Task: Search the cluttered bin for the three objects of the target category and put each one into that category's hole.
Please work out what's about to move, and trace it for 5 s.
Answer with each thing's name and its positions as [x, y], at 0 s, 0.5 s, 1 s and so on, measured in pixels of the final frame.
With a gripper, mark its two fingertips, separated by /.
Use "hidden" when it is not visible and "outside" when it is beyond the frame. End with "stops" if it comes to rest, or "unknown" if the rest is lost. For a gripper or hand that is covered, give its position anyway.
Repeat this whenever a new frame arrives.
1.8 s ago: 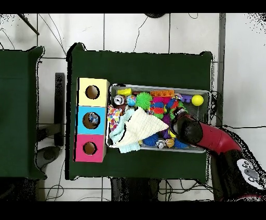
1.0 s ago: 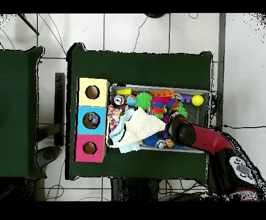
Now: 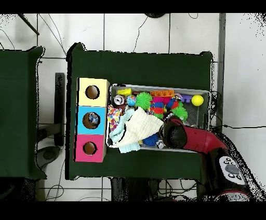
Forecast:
green spiky ball: [179, 114] [179, 114] [179, 113] [179, 113] [179, 113] [179, 113] [179, 112] [180, 110] [180, 109] [173, 115] [167, 119]
gripper: [175, 117]/[175, 117] [178, 120]/[178, 120] [178, 119]/[183, 125] [178, 119]/[183, 125] [177, 117]/[182, 123] [180, 120]/[180, 120] [180, 119]/[180, 119] [180, 115]/[180, 115] [179, 115]/[179, 115] [172, 120]/[172, 120] [167, 125]/[167, 125]

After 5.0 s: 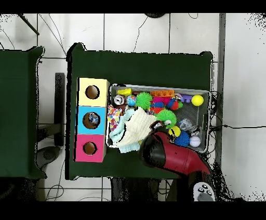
green spiky ball: [167, 119] [165, 122] [164, 127] [162, 129] [162, 130] stops
gripper: [167, 125]/[167, 125] [165, 128]/[165, 128] [164, 133]/[164, 133] [160, 134]/[165, 141] [161, 134]/[166, 140] [167, 135]/[171, 142] [171, 135]/[175, 143] [173, 133]/[177, 140] [173, 128]/[177, 135] [177, 125]/[181, 132] [179, 124]/[184, 131]

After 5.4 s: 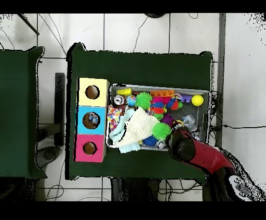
gripper: [180, 124]/[184, 131] [180, 124]/[184, 131] [185, 121]/[189, 128] [185, 118]/[189, 125] [184, 118]/[188, 124] [185, 117]/[189, 123] [188, 117]/[192, 123] [189, 116]/[194, 122] [193, 115]/[197, 121] [195, 117]/[200, 123] [195, 117]/[200, 123]

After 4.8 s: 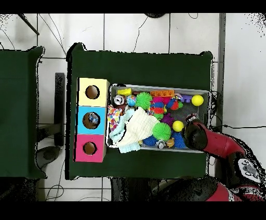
crumpled clear plastic bottle: [192, 120] [192, 120] [192, 120] [192, 118] [191, 116] [189, 114] [180, 109] [155, 103] [129, 102] [118, 104] [111, 109]
gripper: [195, 117]/[200, 123] [195, 117]/[200, 122] [195, 117]/[199, 122] [196, 116]/[200, 121] [193, 114]/[197, 119] [192, 112]/[196, 117] [183, 107]/[188, 113] [156, 99]/[162, 105] [131, 100]/[138, 105] [119, 104]/[126, 109] [112, 107]/[119, 112]

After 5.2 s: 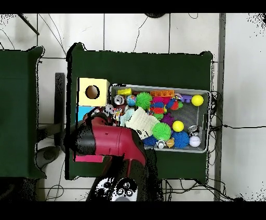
crumpled clear plastic bottle: [108, 110] [101, 114] [99, 117] [100, 117] [99, 117] [96, 117] [94, 116] [94, 116] [94, 118] hidden hidden
gripper: [108, 110]/[114, 115] [100, 114]/[106, 119] [101, 116]/[106, 121] [103, 115]/[109, 120] [101, 115]/[106, 120] [96, 115]/[101, 120] [94, 114]/[100, 119] [94, 112]/[101, 119] [96, 110]/[103, 116] [105, 104]/[111, 111] [123, 99]/[128, 107]

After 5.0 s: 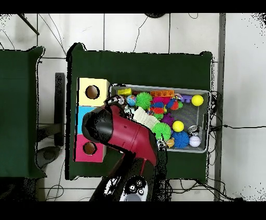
green spiky ball: [162, 131] [162, 131] [162, 131] [162, 131] [162, 131] [162, 131] [166, 131] [177, 131] [186, 131] [189, 132] hidden
yellow ball: [178, 126] [178, 126] [178, 126] [178, 126] [178, 126] [178, 126] [179, 126] [182, 125] [185, 125] hidden hidden
cream cloth: [139, 127] [139, 127] [139, 127] [140, 127] [140, 126] [142, 126] [150, 126] [168, 126] [178, 125] [183, 124] [187, 122]
light blue cloth: [126, 131] [126, 131] [126, 131] [126, 131] [126, 131] [128, 131] [137, 131] [150, 133] [157, 134] [160, 133] [163, 132]
gripper: [124, 99]/[129, 106] [127, 99]/[132, 106] [125, 107]/[130, 113] [123, 112]/[127, 119] [123, 115]/[128, 122] [127, 117]/[132, 124] [145, 122]/[150, 128] [168, 123]/[173, 130] [176, 122]/[181, 127] [179, 119]/[185, 125] [188, 116]/[195, 121]

